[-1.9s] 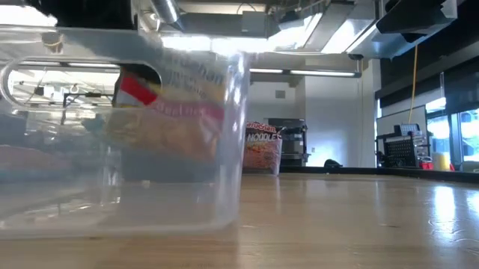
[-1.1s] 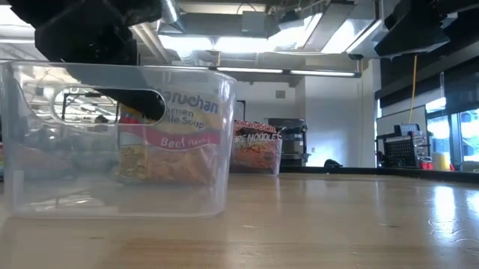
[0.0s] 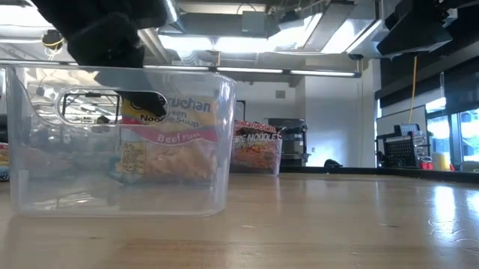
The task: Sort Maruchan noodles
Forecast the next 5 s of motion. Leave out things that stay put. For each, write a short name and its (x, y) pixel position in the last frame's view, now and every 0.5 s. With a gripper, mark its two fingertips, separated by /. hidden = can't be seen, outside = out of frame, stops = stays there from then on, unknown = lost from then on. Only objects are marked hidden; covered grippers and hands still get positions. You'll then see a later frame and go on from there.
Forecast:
robot's left gripper: (161, 113)/(163, 115) (161, 99)/(163, 97) (84, 87)/(83, 81) (78, 92)/(78, 90) (61, 88)/(56, 85) (58, 58)/(40, 44) outside outside outside outside outside
robot's right gripper: outside/(387, 47) outside/(388, 46) outside/(390, 45) outside/(383, 46) outside/(387, 44) outside/(458, 24) outside outside (464, 172)/outside outside (373, 153)/(372, 147)

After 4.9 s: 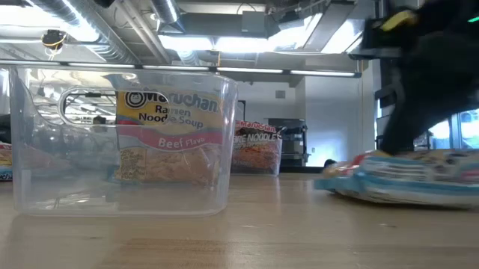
Maruchan beef ramen packet: (168, 134) (168, 134) (168, 134) (168, 134) (168, 134) (168, 134) (164, 134) (163, 134) stops
Maruchan beef ramen packet: (410, 179) (401, 178) (401, 178) (400, 178) (400, 178) (400, 178) (397, 178) (418, 181) (423, 182) (423, 182) (426, 166)
robot's left gripper: outside outside (344, 48)/(361, 19) (365, 121)/(385, 113) (342, 142)/(359, 140) (371, 128)/(389, 120) (370, 160)/(388, 159) (332, 154)/(348, 158) (368, 118)/(388, 112) (364, 155)/(382, 152) (338, 160)/(353, 160)
robot's right gripper: (384, 152)/(383, 148) (453, 116)/(428, 117) outside/(477, 140) outside/(472, 179) (472, 150)/(463, 170) (428, 124)/(419, 135) (405, 157)/(398, 153) outside/(458, 158) (415, 126)/(403, 128) (402, 159)/(399, 155) outside/(461, 181)

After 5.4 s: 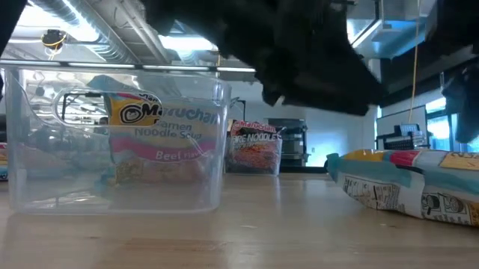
clear plastic bin: (117, 140) (117, 140) (117, 140) (117, 140) (117, 140) (117, 140) (117, 140) (117, 140) (117, 140) (121, 141) (127, 143)
Maruchan beef ramen packet: (425, 187) (425, 187) (424, 185) (423, 182) (425, 179) (427, 175) (422, 166) (406, 124) (366, 58) (341, 39) (332, 51)
robot's left gripper: (369, 109)/(389, 101) (387, 133)/(410, 116) (369, 170)/(388, 162) (366, 169)/(386, 163) (365, 171)/(384, 165) (387, 149)/(408, 142) (373, 144)/(392, 140) (324, 89)/(335, 81) (193, 52)/(181, 37) (147, 106)/(132, 99) (163, 106)/(162, 111)
robot's right gripper: outside/(465, 139) outside outside/(468, 183) outside (452, 159)/(443, 201) (431, 106)/(415, 160) (433, 117)/(420, 157) (427, 113)/(416, 143) outside/(367, 30) (345, 23)/(334, 46) (344, 28)/(333, 50)

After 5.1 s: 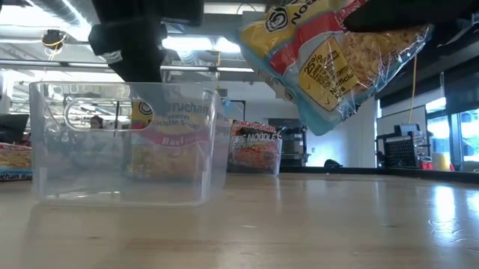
Maruchan beef ramen packet: (331, 54) (332, 55) (329, 46) (320, 48) (303, 32) (294, 18) (293, 4) (282, 1) (268, 1) (254, 0) (214, 42)
robot's left gripper: (164, 109)/(164, 115) (172, 118)/(174, 125) (170, 92)/(170, 95) (243, 36)/(245, 17) (261, 20)/outside (266, 17)/outside (267, 17)/outside (266, 15)/outside (266, 10)/outside (249, 17)/(249, 1) (169, 44)/(162, 37)
robot's right gripper: (344, 28)/(333, 50) (345, 28)/(334, 50) (342, 23)/(331, 44) (323, 28)/(315, 41) (314, 19)/(306, 32) (303, 5)/(296, 19) outside/(292, 3) outside/(286, 1) outside outside outside/(357, 29)

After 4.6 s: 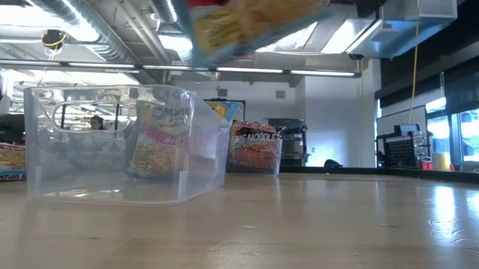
clear plastic bin: (127, 144) (127, 144) (128, 144) (137, 145) (146, 146) (151, 147) stops
Maruchan beef ramen packet: (162, 139) (162, 139) (163, 139) (166, 140) (170, 141) stops
Maruchan beef ramen packet: (251, 0) (205, 52) (168, 100) (168, 131) (174, 140) (175, 144) (172, 146) stops
robot's left gripper: (231, 16)/(228, 0) (168, 55)/(161, 50) (161, 102)/(152, 101) (166, 140)/(157, 143) (174, 132)/(162, 138) (185, 106)/(177, 113) (180, 101)/(174, 107) (111, 55)/(103, 52) (18, 111)/(20, 117) (2, 131)/(8, 142) (2, 138)/(3, 150)
robot's right gripper: outside (391, 8)/(358, 37) (388, 14)/(357, 41) (388, 12)/(357, 42) (391, 10)/(358, 41) (389, 11)/(358, 42) (391, 11)/(358, 42) (392, 19)/(359, 51) (369, 68)/(341, 89) (357, 70)/(331, 88) (358, 73)/(332, 91)

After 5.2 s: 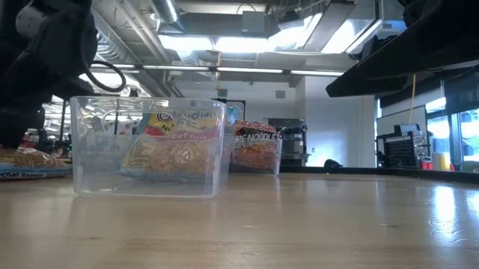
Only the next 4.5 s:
clear plastic bin: (151, 147) (151, 147) (151, 147) (151, 147) (151, 147) (151, 147) (151, 147) (160, 147) (174, 148) (188, 148)
Maruchan beef ramen packet: (172, 146) (172, 146) (172, 146) (172, 146) (172, 146) (172, 146) (172, 146) (179, 147) (189, 147) (200, 147)
Maruchan beef ramen packet: (16, 164) (13, 165) (5, 168) (1, 172) (0, 176) (29, 182) (52, 186) (75, 185) (111, 181) (146, 177)
robot's left gripper: (11, 144)/(8, 156) (0, 143)/outside outside outside outside (27, 159)/outside (24, 71)/outside outside (85, 154)/(54, 135) (99, 141)/(69, 122)

